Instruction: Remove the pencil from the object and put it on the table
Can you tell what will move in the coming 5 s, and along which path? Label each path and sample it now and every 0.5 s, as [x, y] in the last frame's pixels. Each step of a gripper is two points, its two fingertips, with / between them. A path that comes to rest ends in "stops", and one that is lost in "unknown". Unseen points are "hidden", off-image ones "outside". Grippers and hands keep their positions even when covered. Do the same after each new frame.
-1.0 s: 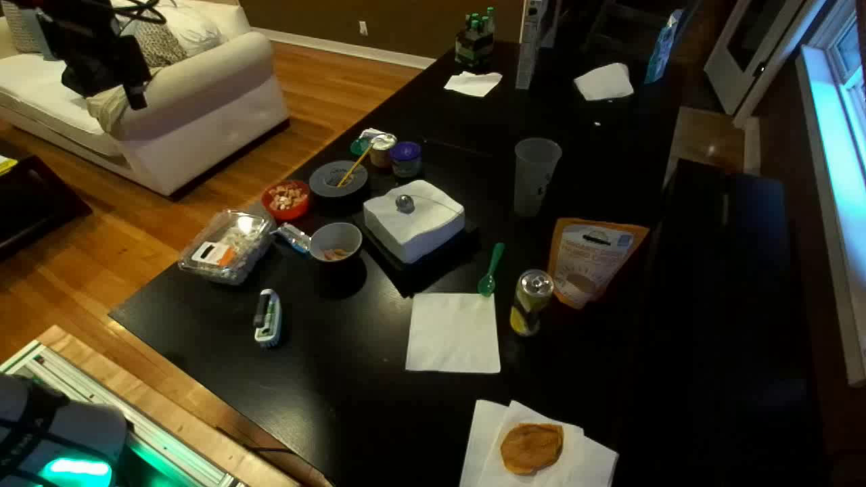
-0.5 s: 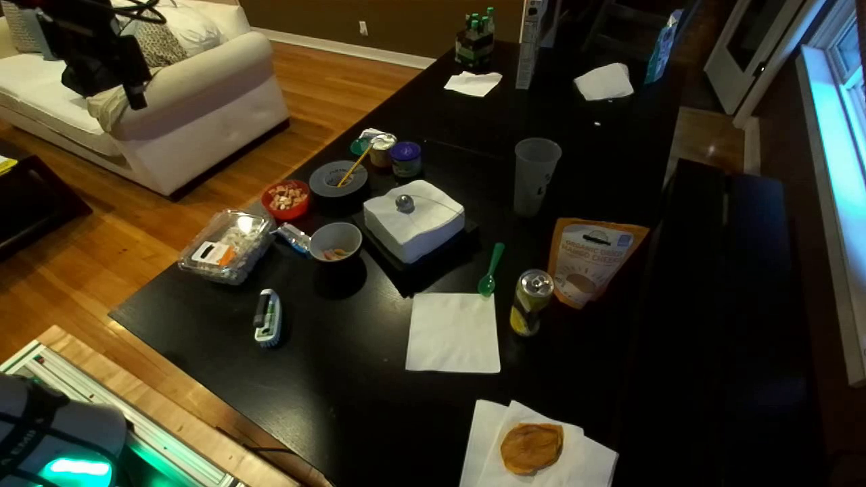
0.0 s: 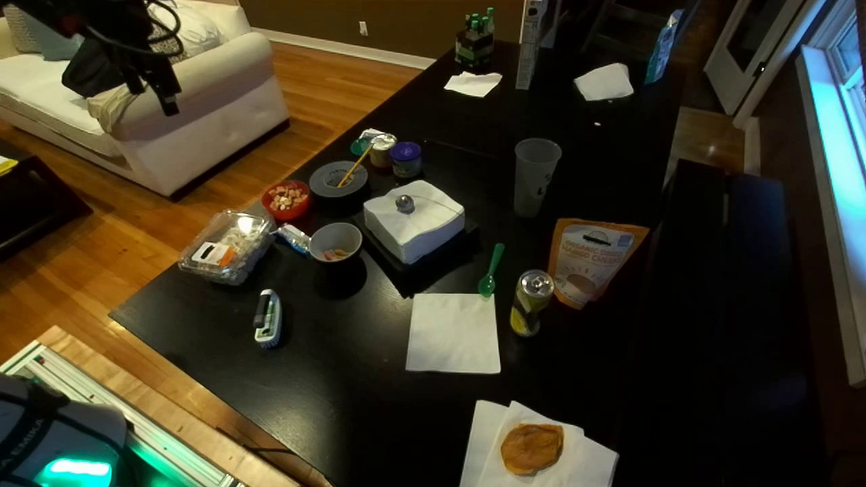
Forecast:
yellow pencil: [350, 172] [350, 172] [350, 172] [350, 172] [350, 172] [350, 172] [350, 172] [350, 169] [347, 143] [339, 98] [334, 127]
gripper: [175, 113]/[145, 94] [253, 139]/[234, 118] [289, 151]/[281, 128] [308, 157]/[302, 136] [328, 164]/[320, 146] [342, 167]/[334, 152] [356, 163]/[352, 155] [362, 166]/[359, 161] [353, 141]/[352, 139] [348, 94]/[348, 92] [345, 116]/[348, 116]

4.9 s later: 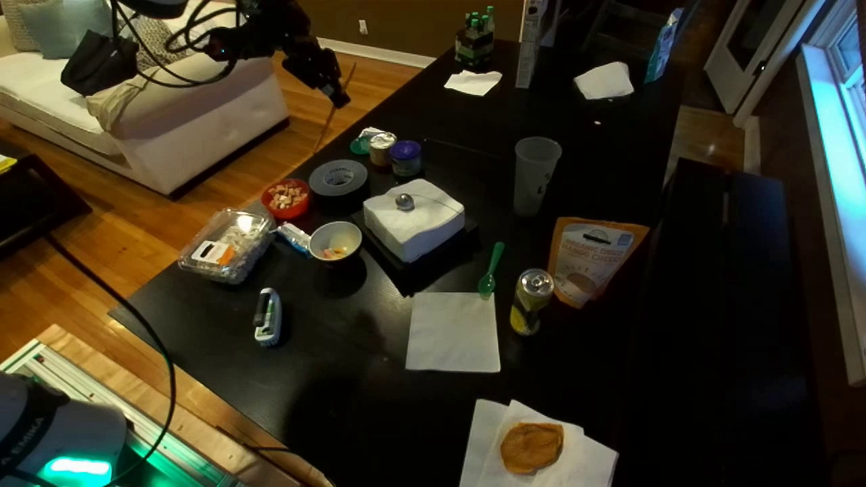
yellow pencil: [336, 107] [332, 179] [332, 202] [370, 231] [396, 254] [402, 258] [404, 271] [405, 288] [398, 300] [404, 319] [409, 331]
gripper: [345, 104]/[347, 104] [346, 174]/[349, 175] [348, 194]/[352, 195] [398, 210]/[399, 212] [420, 248]/[419, 251] [424, 252]/[423, 254] [421, 263]/[419, 265] [415, 290]/[411, 290] [404, 304]/[400, 304] [414, 311]/[409, 310] [435, 318]/[420, 316]

